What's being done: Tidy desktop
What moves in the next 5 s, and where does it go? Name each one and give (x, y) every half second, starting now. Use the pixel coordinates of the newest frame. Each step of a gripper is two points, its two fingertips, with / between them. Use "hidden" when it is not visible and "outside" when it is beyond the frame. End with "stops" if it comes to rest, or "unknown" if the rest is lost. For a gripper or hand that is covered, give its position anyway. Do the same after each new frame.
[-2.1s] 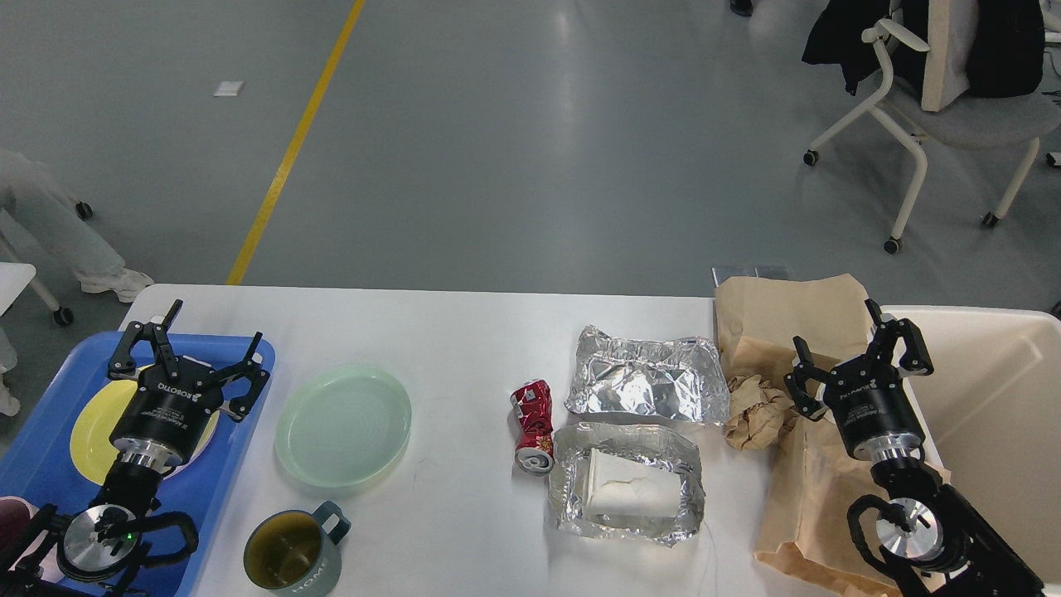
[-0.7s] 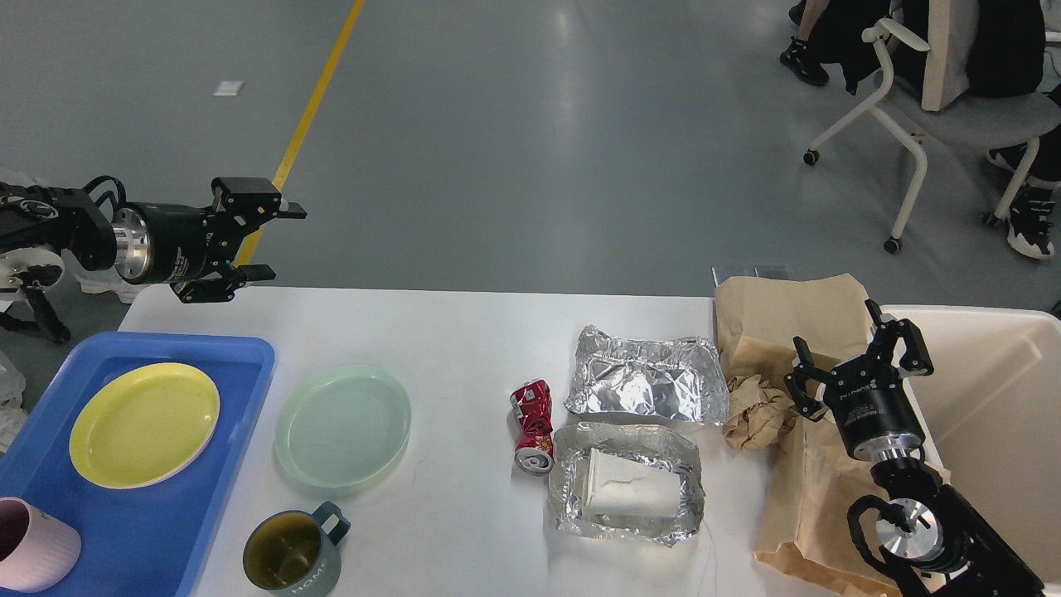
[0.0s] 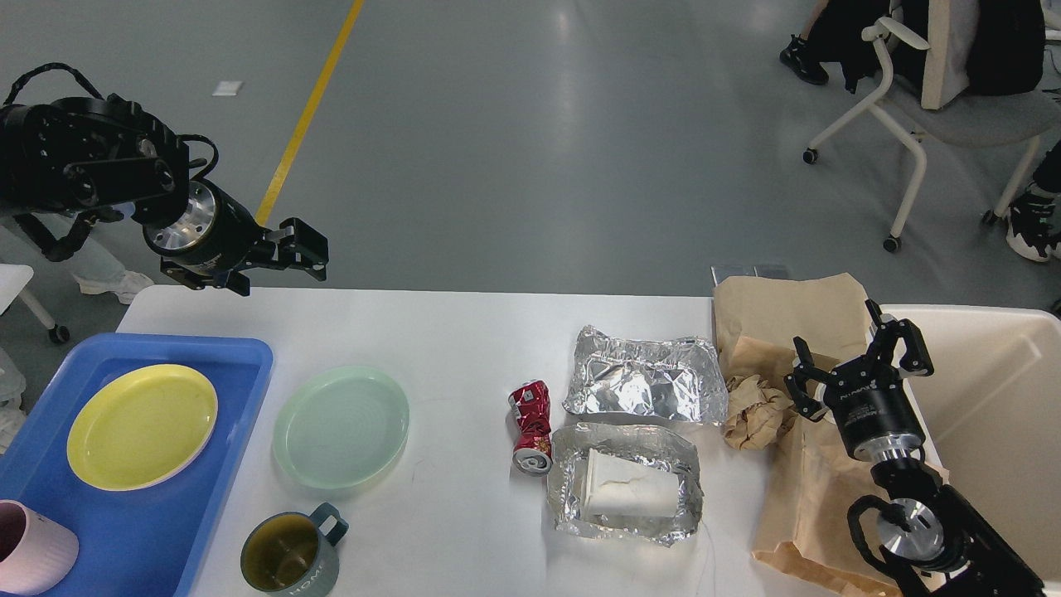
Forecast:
dark teal mug: (295, 552) (295, 552) (295, 552) (295, 552) (295, 552) (295, 552) (294, 552) (286, 549) (261, 465) (206, 392) (132, 424)
robot's left gripper: (318, 266)/(250, 281) (329, 334)/(231, 333) (316, 372)/(209, 382) (290, 418)/(199, 439) (277, 539)/(202, 550) (292, 543)/(232, 551) (283, 561)/(269, 563) (255, 558)/(255, 558) (228, 483)/(228, 483) (182, 382)/(182, 382) (78, 438)/(78, 438)

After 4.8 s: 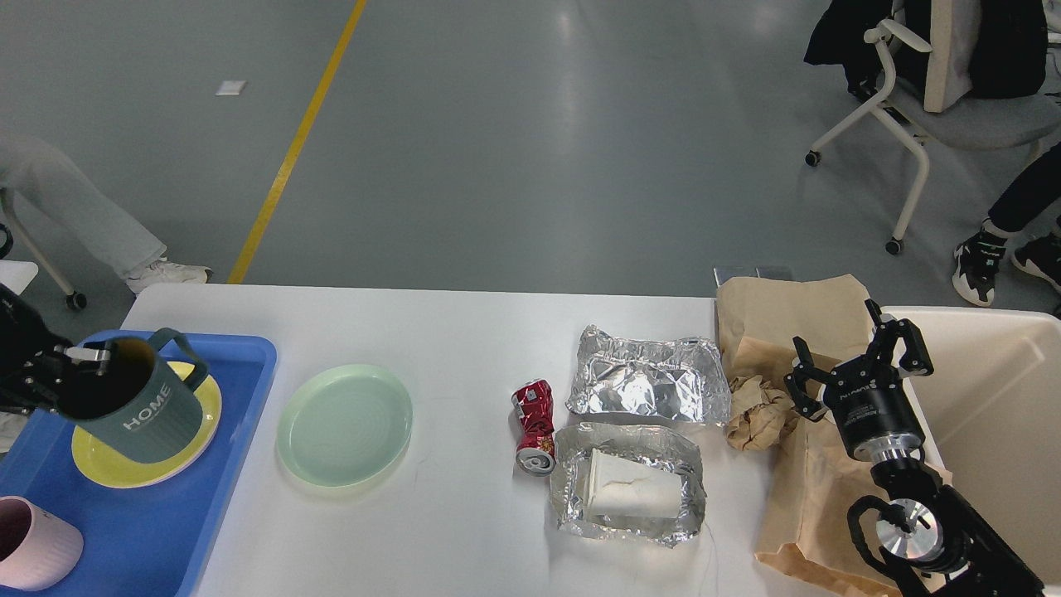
dark teal mug: (138, 400) (121, 467) (120, 513) (144, 521) stops
robot's left gripper: (114, 404)/(114, 404) (64, 498)/(64, 498) (80, 528)/(80, 528) (133, 522)/(71, 544) (138, 544)/(69, 572) (118, 468)/(31, 490) (278, 350)/(187, 362) (318, 338)/(220, 359) (289, 375)/(213, 413) (290, 428)/(240, 484) (307, 441)/(261, 491)

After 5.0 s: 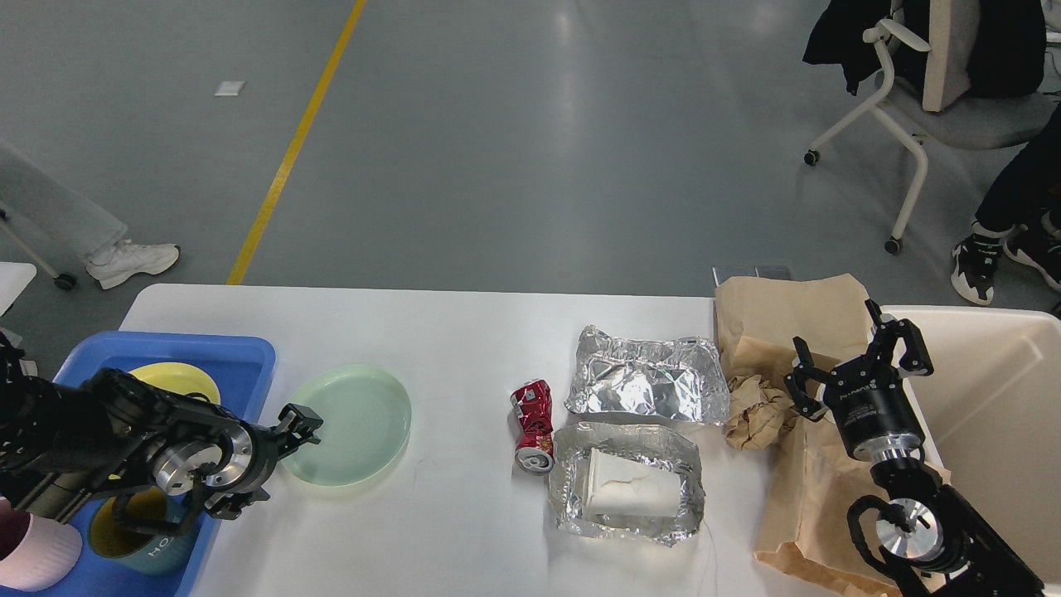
pale green plate: (343, 426) (343, 426) (343, 426) (343, 426) (353, 431) (355, 430) (344, 375) (291, 306) (174, 300) (102, 383) (119, 401)
robot's left gripper: (307, 440)/(260, 491) (313, 448)/(283, 480) (312, 458)/(292, 480) (306, 470)/(296, 482) (303, 479)/(303, 479) (300, 475)/(300, 475) (287, 424)/(287, 424) (237, 342)/(237, 342) (98, 345)/(98, 345) (32, 434)/(32, 434) (61, 472)/(61, 472)

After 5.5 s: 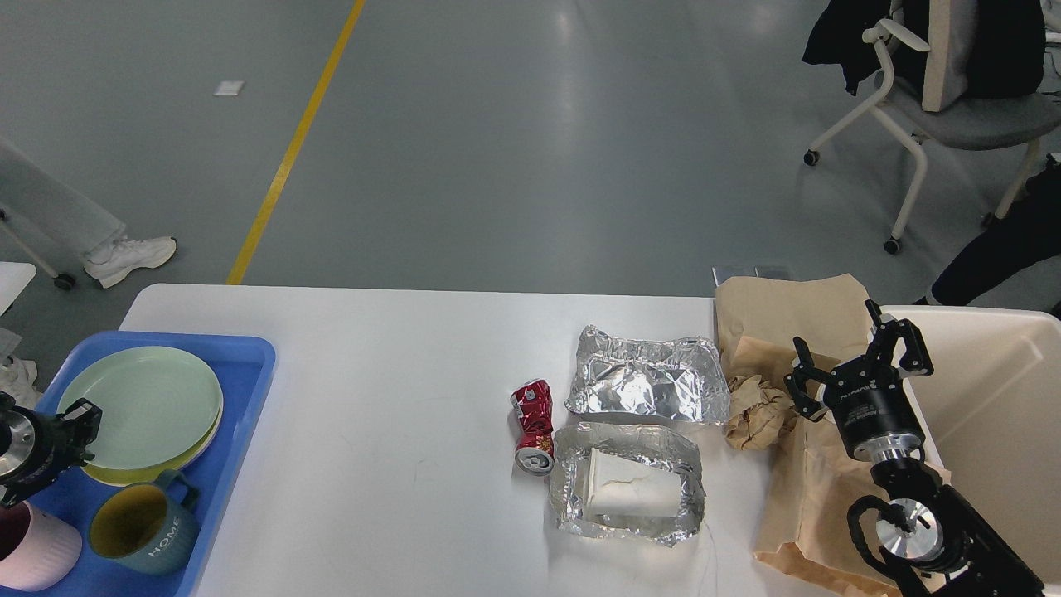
robot's left gripper: (90, 445)/(63, 474) (81, 416)/(27, 474) (150, 289)/(147, 354) (202, 232)/(256, 281) (223, 296)/(288, 329) (195, 286)/(266, 314) (189, 269)/(265, 294) (201, 287)/(274, 312) stops

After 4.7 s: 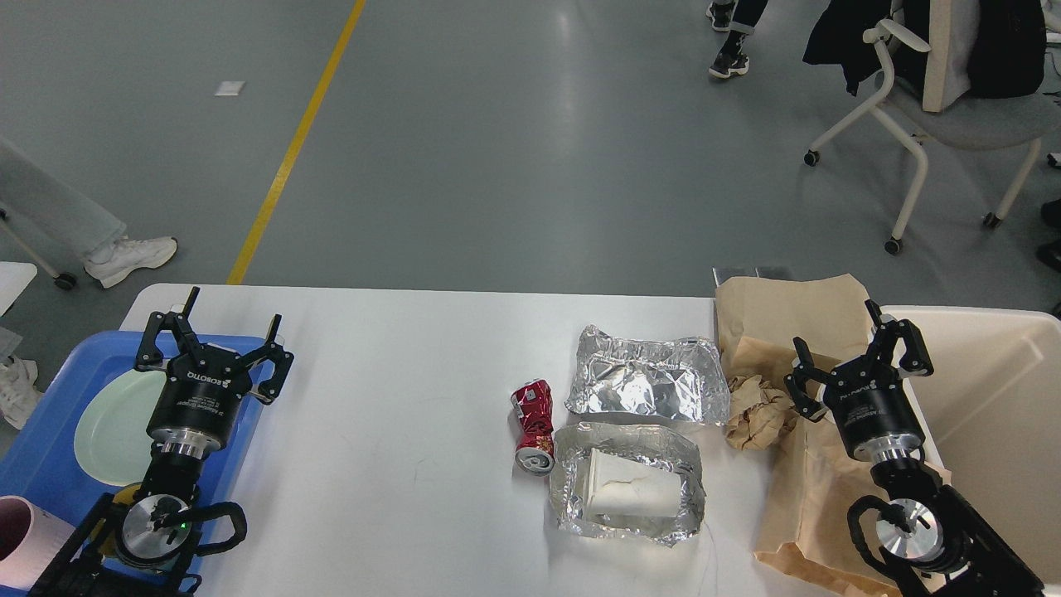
robot's right gripper: (864, 295)/(800, 329) (865, 294)/(800, 329) (885, 275)/(821, 313) (851, 285)/(794, 328) (851, 281)/(796, 325) (869, 202)/(825, 259) (787, 227)/(841, 258) (810, 321)/(906, 299) (895, 394)/(1007, 390) (890, 434)/(990, 441) (893, 501)/(976, 522)

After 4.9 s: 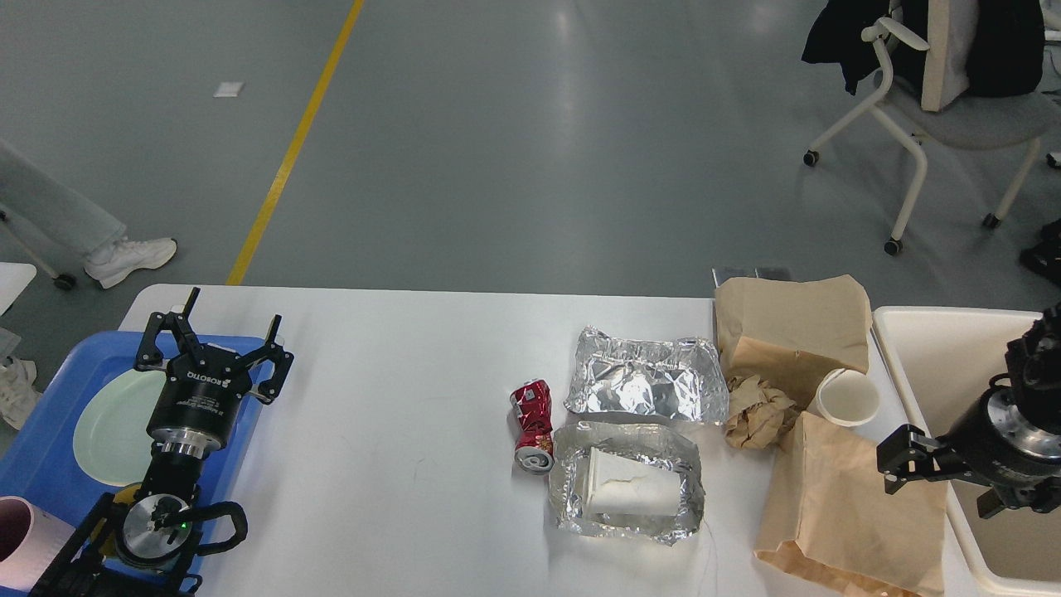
brown paper bag: (852, 507) (849, 512) (843, 519) (849, 532) (867, 539) (910, 528) (991, 460) (1045, 423) (1052, 430) (1033, 468) (1020, 494)
robot's right gripper: (887, 489)/(971, 510) (869, 531)/(945, 558) (837, 552)/(890, 570) (876, 580)/(876, 580) (880, 587)/(880, 587) (923, 565)/(923, 565) (1044, 489)/(1044, 489) outside outside outside (1050, 522)/(1050, 522)

